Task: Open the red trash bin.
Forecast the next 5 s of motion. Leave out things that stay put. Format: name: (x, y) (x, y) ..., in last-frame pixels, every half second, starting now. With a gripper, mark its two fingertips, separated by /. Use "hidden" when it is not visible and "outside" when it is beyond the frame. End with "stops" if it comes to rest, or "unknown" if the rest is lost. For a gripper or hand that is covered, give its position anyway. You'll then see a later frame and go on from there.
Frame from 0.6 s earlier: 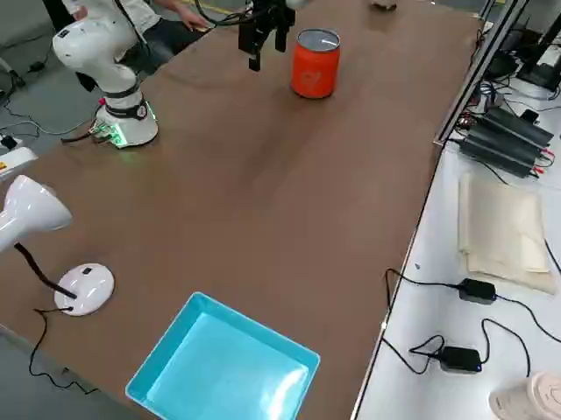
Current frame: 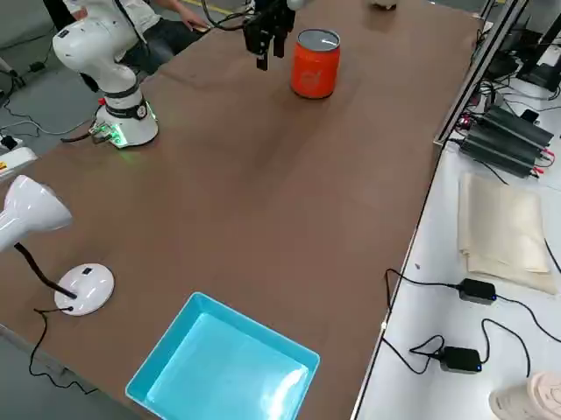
black robot gripper: (262, 70)/(279, 57) (282, 53)/(296, 39) (303, 36)/(313, 22) (318, 25)/(328, 10) (316, 37)/(336, 22) (315, 38)/(334, 30) (313, 40)/(334, 32) (312, 42)/(334, 32) (311, 43)/(334, 32) (312, 39)/(335, 29) (313, 34)/(336, 26)

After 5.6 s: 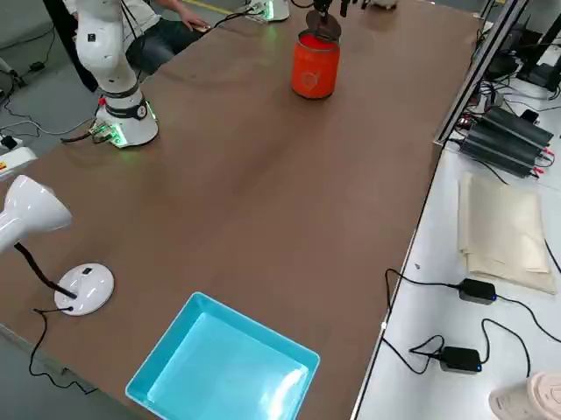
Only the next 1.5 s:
black robot gripper: (323, 22)/(344, 17) (302, 36)/(326, 26) (282, 50)/(308, 36) (262, 64)/(290, 45)

